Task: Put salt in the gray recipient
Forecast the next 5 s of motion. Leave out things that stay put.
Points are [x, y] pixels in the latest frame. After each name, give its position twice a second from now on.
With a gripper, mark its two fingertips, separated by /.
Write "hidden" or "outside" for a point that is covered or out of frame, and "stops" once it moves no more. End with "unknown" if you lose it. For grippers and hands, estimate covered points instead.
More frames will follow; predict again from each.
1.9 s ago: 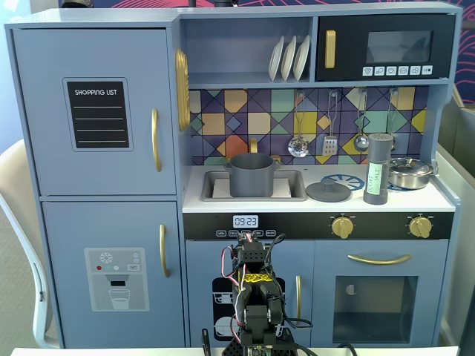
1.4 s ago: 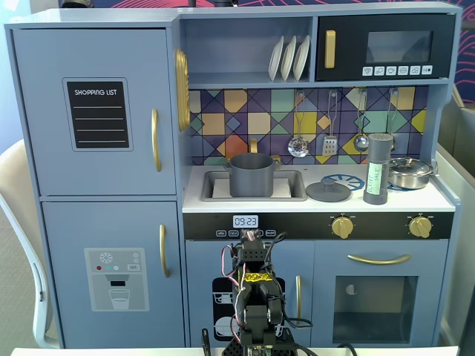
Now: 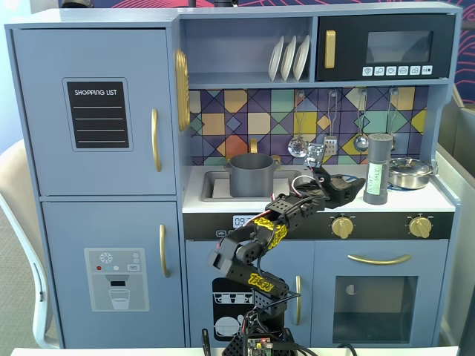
gray salt shaker with green label: [378, 169] [378, 169] [378, 169] [378, 169] [379, 169] [380, 168] [367, 148] [333, 119] [281, 110] [250, 111] [235, 114]
black robot gripper: [361, 179]/[365, 180] [364, 174]/[378, 175] [368, 168]/[390, 170] [369, 166]/[394, 168] [369, 164]/[395, 166] [370, 163]/[396, 164] [358, 145]/[381, 148] [324, 118]/[346, 123] [270, 103]/[293, 115] [242, 98]/[259, 118] [234, 97]/[240, 124]

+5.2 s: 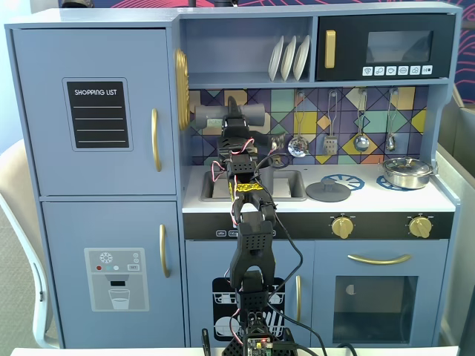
gray salt shaker with green label: [229, 116] [233, 116] [230, 111] [232, 115] [234, 120] [240, 131] [224, 113] [239, 128] [238, 123] [240, 111] [292, 116]
black robot gripper: [231, 97]/[232, 127] [242, 105]/[229, 128] [240, 99]/[224, 122] [242, 104]/[225, 125] [245, 109]/[227, 130] [251, 120]/[233, 139] [235, 100]/[218, 123] [249, 118]/[232, 137] [248, 112]/[231, 132] [248, 97]/[237, 123] [295, 99]/[293, 128]

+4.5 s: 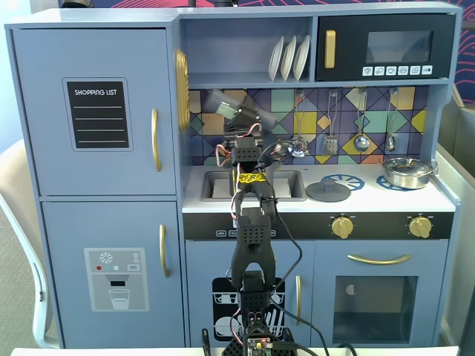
gray salt shaker with green label: [240, 111] [295, 117] [343, 133] [379, 151] [377, 164] [376, 167] [377, 170] [379, 170] stops
black robot gripper: [248, 96]/[237, 122] [297, 101]/[297, 128] [340, 122]/[353, 138] [372, 144]/[395, 148] [369, 158]/[393, 160] [369, 161]/[393, 163] [369, 164]/[394, 164] [373, 172]/[394, 173] [378, 182]/[393, 183] [323, 205]/[330, 206] [267, 233]/[272, 233]

